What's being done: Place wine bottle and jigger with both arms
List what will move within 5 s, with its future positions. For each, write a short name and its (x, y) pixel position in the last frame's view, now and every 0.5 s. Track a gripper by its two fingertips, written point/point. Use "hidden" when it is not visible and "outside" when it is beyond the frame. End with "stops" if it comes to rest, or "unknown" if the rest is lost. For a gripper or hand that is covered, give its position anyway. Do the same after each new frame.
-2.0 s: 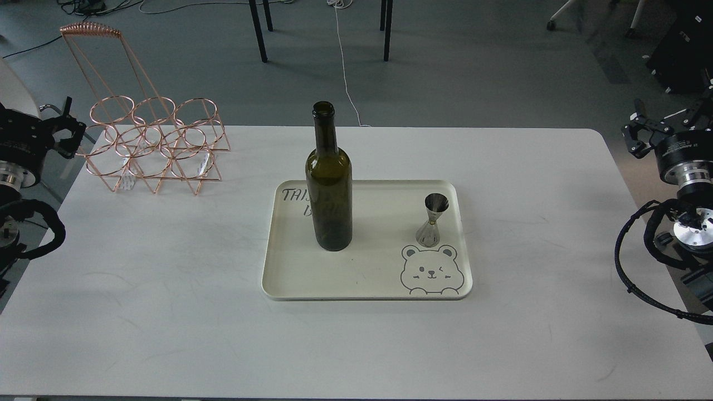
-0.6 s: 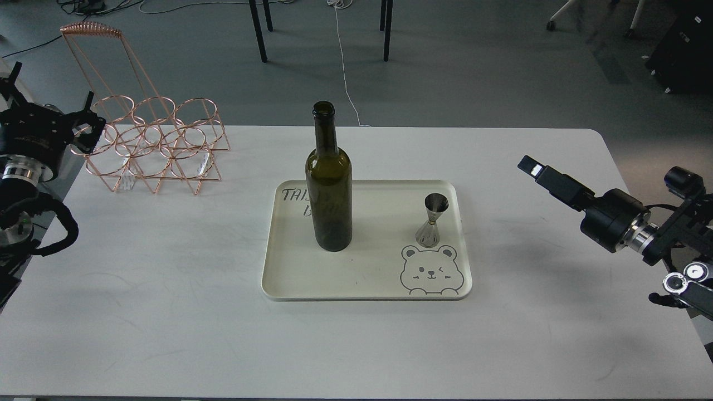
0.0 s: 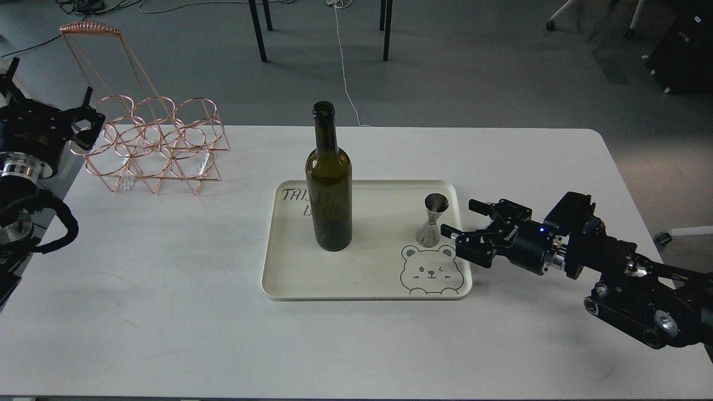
steel jigger: (432, 219) (432, 219) (432, 221) (440, 192) (549, 178) (576, 208) (576, 223) stops
robot's left gripper: (17, 63)/(83, 87) outside/(69, 82) outside/(61, 81) outside/(58, 80) outside/(48, 76) outside/(52, 68) outside/(50, 63) outside/(37, 56) outside/(37, 52) outside/(56, 24) (232, 79)/(207, 81)
robot's right gripper: (443, 230)/(468, 208) (416, 224)/(433, 205) (417, 222)/(419, 219) (424, 181)/(424, 181) (531, 157)/(531, 156) (561, 187)/(563, 186) (558, 205)/(566, 203) (556, 213)/(575, 208) (597, 234)/(633, 223) (632, 108)/(671, 107) (668, 1)/(670, 40)

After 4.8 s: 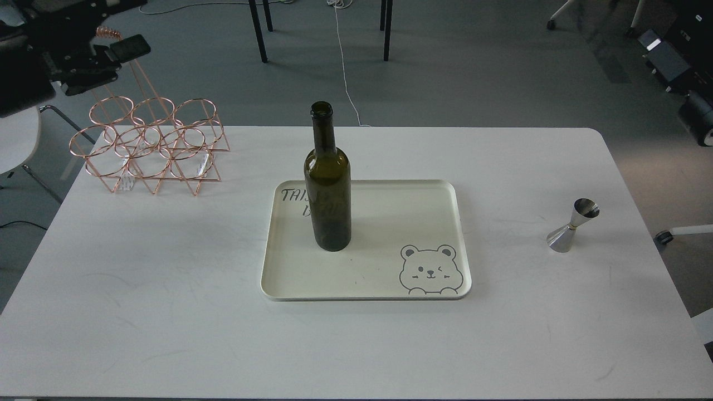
dark green wine bottle: (329, 185) (329, 185) (329, 185) (329, 185) (330, 168) (242, 102) (156, 71) (145, 73) (151, 81) (171, 104) (172, 113)
robot's left gripper: outside/(150, 42) (291, 132)/(260, 102) (336, 149)/(306, 118) (343, 136)/(328, 123) (335, 111)/(329, 105) (217, 23)/(210, 19) outside outside (128, 7)/(118, 4) (163, 40)/(149, 35) (166, 50)/(145, 44)
robot's right gripper: (647, 31)/(669, 55) outside/(672, 41) outside/(671, 38) outside/(675, 35) stops

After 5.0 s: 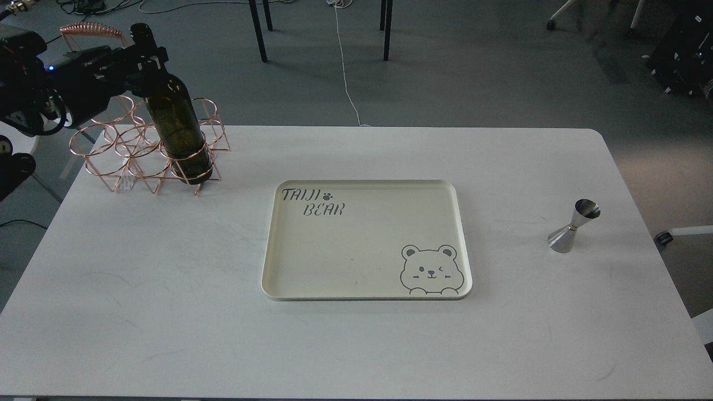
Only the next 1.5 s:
robot's left gripper: (166, 50)/(145, 44) (155, 23)/(114, 24) outside outside/(21, 32)
robot's right gripper: outside/(676, 33) outside/(676, 32) outside/(687, 28) outside

